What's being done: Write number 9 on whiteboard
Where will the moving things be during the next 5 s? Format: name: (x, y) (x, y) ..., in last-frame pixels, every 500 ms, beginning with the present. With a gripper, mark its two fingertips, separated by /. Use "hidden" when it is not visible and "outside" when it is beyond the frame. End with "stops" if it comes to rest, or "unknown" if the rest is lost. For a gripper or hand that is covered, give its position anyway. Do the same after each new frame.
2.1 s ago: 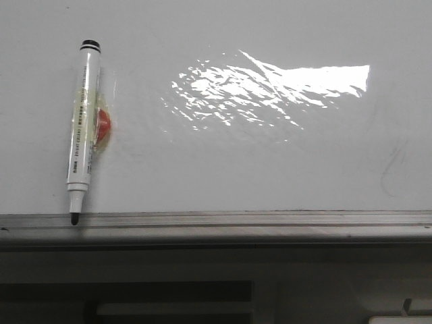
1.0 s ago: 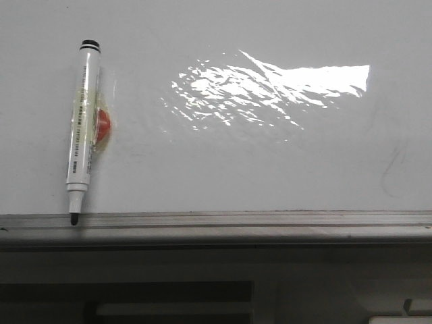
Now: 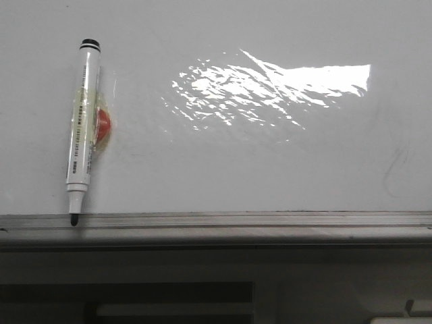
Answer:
white marker with taped red magnet: (85, 128) (85, 128) (85, 128) (85, 128) (86, 129) (93, 128) (126, 124) (173, 118) (182, 121) (190, 124) (228, 29)
left gripper: outside outside outside outside (97, 165)/(77, 159) (111, 173)/(91, 166) (121, 191)/(102, 174) (147, 208)/(123, 174) (146, 199)/(124, 162) (144, 190)/(124, 150) (83, 79)/(66, 63)
right gripper: outside outside outside outside outside outside outside (256, 80)/(291, 85) (224, 82)/(260, 89) (192, 84)/(229, 94) (247, 1)/(280, 9)

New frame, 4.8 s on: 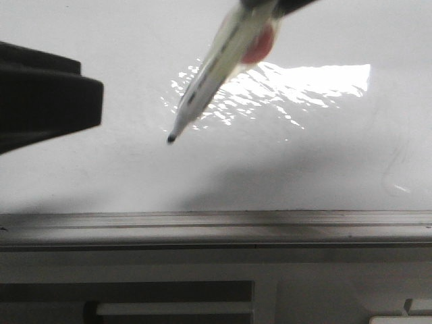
white marker with taped red magnet: (234, 42) (219, 11) (223, 24) (212, 59) (184, 69) (173, 69) (156, 69) (104, 100) (95, 121) (96, 125) (96, 126)
left gripper: (102, 103)/(80, 80) (55, 43)/(45, 37) (55, 40)/(44, 36) (57, 51)/(40, 39) (119, 110)/(94, 81) (167, 136)/(141, 108) (156, 117)/(135, 105) (117, 131)/(96, 126) (111, 129)/(87, 130) outside outside
right gripper: (247, 1)/(280, 9) outside outside (198, 38)/(229, 46) (177, 28)/(213, 35) (165, 25)/(207, 32) (144, 21)/(220, 38) (136, 22)/(228, 43) (147, 33)/(239, 50) outside outside

